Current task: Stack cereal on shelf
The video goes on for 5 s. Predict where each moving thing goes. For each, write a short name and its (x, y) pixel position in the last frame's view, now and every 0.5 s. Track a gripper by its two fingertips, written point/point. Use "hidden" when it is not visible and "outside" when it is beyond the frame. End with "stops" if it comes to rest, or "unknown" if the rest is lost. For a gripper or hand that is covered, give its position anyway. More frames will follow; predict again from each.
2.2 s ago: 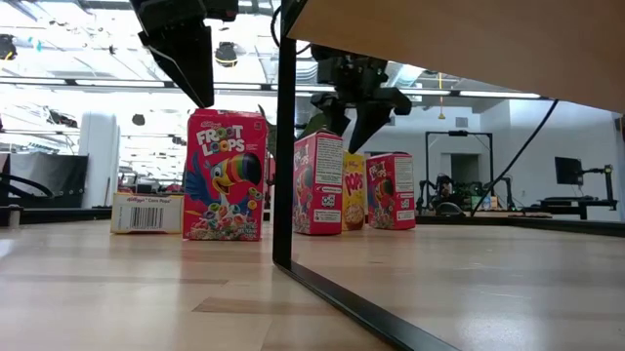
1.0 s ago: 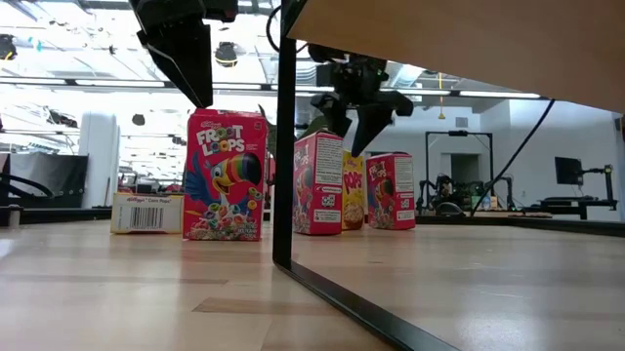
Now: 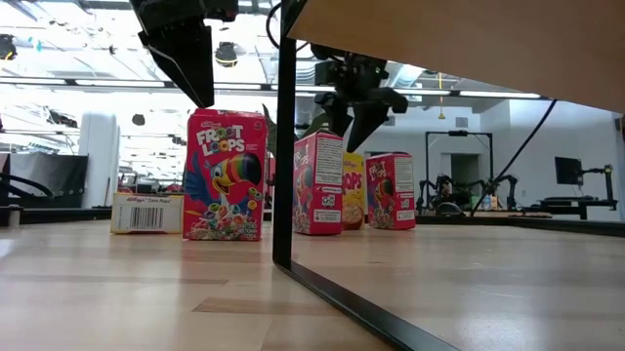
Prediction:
yellow Corn Pops box: (345, 191) (345, 191) (345, 191) (345, 191) (346, 188) (336, 152) (334, 87) hidden hidden hidden hidden
robot's left gripper: (208, 107)/(212, 105) (208, 107)/(212, 105) (208, 107)/(213, 105) (199, 124)/(204, 125) (202, 124)/(205, 124) (235, 81)/(242, 74) (282, 26)/(297, 6) (306, 2)/outside (324, 8)/outside outside outside
robot's right gripper: (347, 163)/(330, 158) (343, 159)/(327, 156) (345, 153)/(327, 151) (351, 175)/(333, 171) (353, 178)/(340, 176) (345, 144)/(337, 144) (347, 74)/(340, 77) (361, 20)/(352, 25) outside/(343, 1) stops

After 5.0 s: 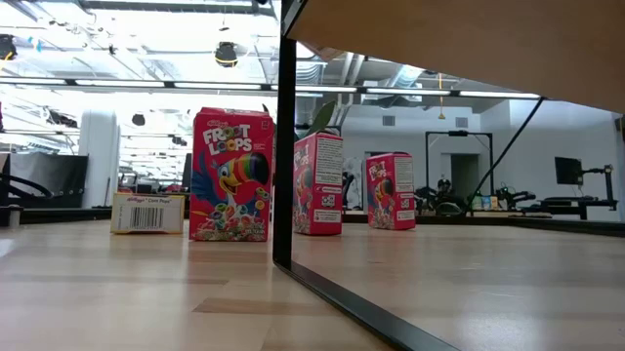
robot's right gripper: outside/(343, 2) outside outside outside outside outside outside outside outside outside outside

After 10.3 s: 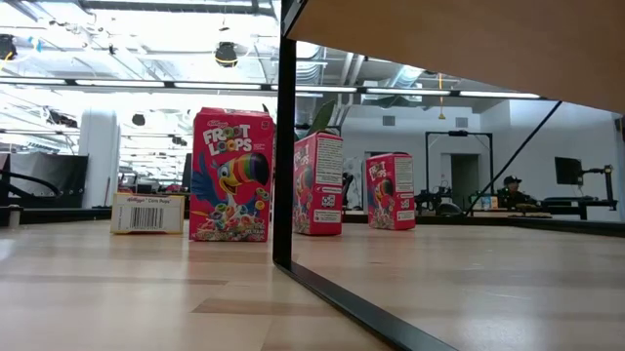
yellow Corn Pops box: (148, 213) (148, 213) (148, 213) (148, 213) (148, 213) (148, 213) (147, 199) (145, 181) (143, 175) (140, 175) (136, 175)
robot's left gripper: outside outside outside (152, 26)/outside (149, 121)/(166, 92) (161, 145)/(164, 142) (146, 171)/(146, 171) (111, 202)/(111, 202) (103, 212)/(103, 212) (64, 227)/(66, 226) outside

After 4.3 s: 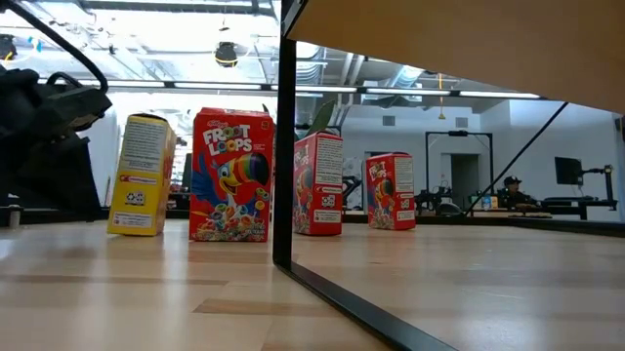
yellow Corn Pops box: (142, 175) (137, 175) (136, 175) (137, 175) (138, 175) (138, 175) (138, 175) (139, 175) (143, 175) (162, 155) hidden
robot's left gripper: (97, 216)/(97, 216) outside outside outside (180, 25)/outside (183, 84)/(121, 75) (177, 117)/(114, 117) (179, 139)/(122, 144) (170, 140)/(133, 143) (179, 120)/(152, 119) (170, 25)/outside

